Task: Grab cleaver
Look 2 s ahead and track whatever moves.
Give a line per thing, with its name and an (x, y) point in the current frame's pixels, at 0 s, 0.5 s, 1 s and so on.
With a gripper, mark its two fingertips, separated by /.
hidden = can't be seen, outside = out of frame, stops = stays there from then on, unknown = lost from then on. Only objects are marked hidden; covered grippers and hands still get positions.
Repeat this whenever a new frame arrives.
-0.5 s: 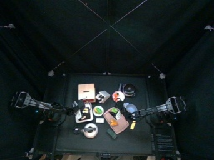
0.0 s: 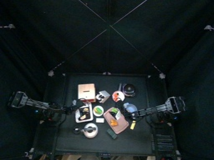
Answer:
left gripper: (79, 118)/(88, 106) (78, 113)/(86, 100) (81, 104)/(88, 91) (89, 103)/(94, 93) (94, 103)/(98, 94)
right gripper: (117, 120)/(129, 109) (115, 118)/(128, 108) (111, 108)/(122, 100) (110, 103)/(121, 98) (110, 101)/(121, 98)

